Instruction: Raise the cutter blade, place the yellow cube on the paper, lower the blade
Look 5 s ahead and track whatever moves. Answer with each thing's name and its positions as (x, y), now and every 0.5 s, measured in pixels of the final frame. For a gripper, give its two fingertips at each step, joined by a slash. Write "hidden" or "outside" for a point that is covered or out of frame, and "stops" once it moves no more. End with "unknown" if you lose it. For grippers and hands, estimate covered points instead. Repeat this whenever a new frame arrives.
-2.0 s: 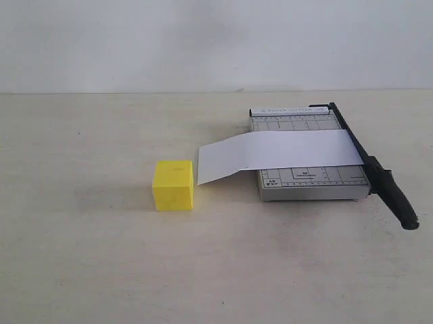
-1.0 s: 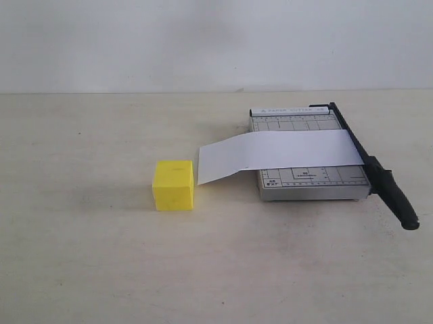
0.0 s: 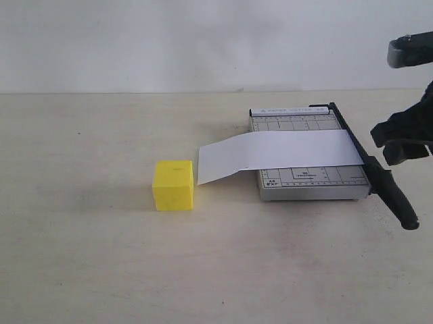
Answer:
black cutter blade with handle: (376, 171) (376, 171) (376, 171) (377, 169) (384, 140) (388, 126) (392, 117) stops
robot's right gripper: (407, 143)/outside (390, 196)/(430, 191) (386, 209)/(422, 204) (401, 204)/(418, 201) (415, 145)/outside (417, 128)/outside (402, 92)/outside (422, 127)/outside outside outside outside

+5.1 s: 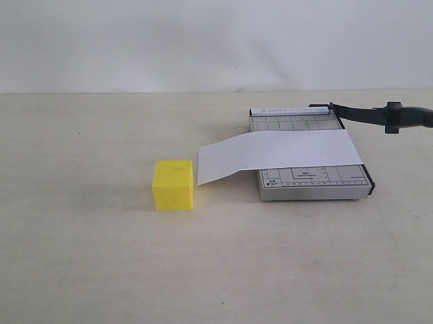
white paper strip: (278, 153) (278, 153) (278, 153) (278, 153) (278, 153) (278, 153) (278, 153) (278, 153) (284, 152) (293, 150) (294, 148)
robot's left gripper: outside outside outside outside (157, 115)/(159, 116) (264, 129)/(266, 130) (267, 145)/(268, 146) (269, 144)/(270, 145) (276, 150)/(278, 151) (297, 150)/(299, 152) (296, 123)/(303, 127)

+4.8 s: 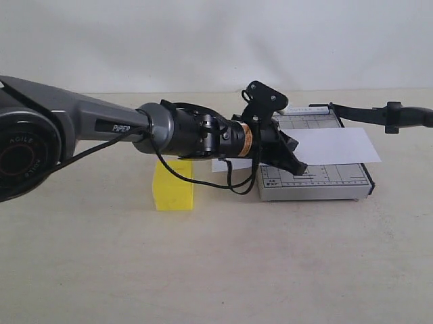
robot's left gripper: (295, 146)/(296, 148) (267, 85)/(298, 97) (148, 109)/(186, 116) (106, 165)/(147, 168) (134, 151)/(174, 149) (130, 149)/(187, 144) (143, 153)/(202, 150) (139, 163)/(197, 167) (142, 169)/(199, 172) (140, 167)/(197, 172) (140, 173)/(196, 177)

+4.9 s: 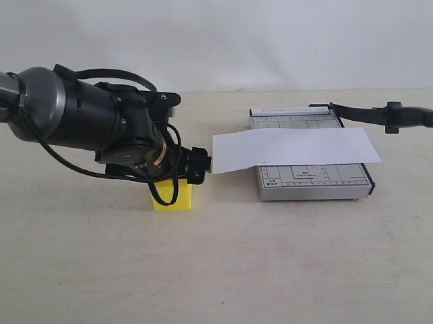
yellow cube: (171, 185) (176, 173) (193, 150) (254, 97) (283, 119) (285, 126) (286, 133) (288, 136) stops
robot's left gripper: (139, 169)/(195, 174) (150, 177)/(191, 180) (182, 133)/(219, 142) (242, 80)/(280, 89) (267, 111)/(304, 118) (266, 122)/(302, 129) (270, 125)/(307, 131) (273, 126)/(310, 131) (273, 127)/(310, 131) (269, 126)/(317, 131) (274, 65)/(320, 68)

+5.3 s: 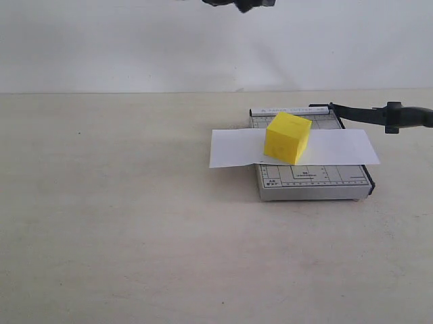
black cutter blade with handle: (392, 117) (392, 117) (392, 117) (392, 117) (392, 117) (392, 117) (392, 117) (392, 117) (392, 117) (391, 120) (387, 133)
robot's left gripper: outside (83, 97)/(103, 104) outside outside outside outside outside outside outside stops
robot's right gripper: outside outside outside outside outside outside outside (430, 95)/outside (413, 110)/outside (422, 112)/outside (412, 162)/(431, 160)

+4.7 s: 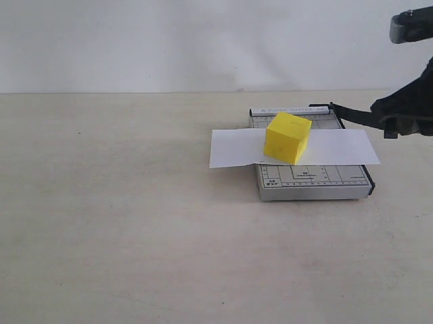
black cutter blade with handle: (390, 122) (384, 141) (379, 161) (377, 169) stops
robot's right gripper: (420, 119)/outside (410, 183)/(428, 182) (406, 204)/(423, 204) (402, 220)/(417, 220) (399, 233)/outside outside outside outside outside stops

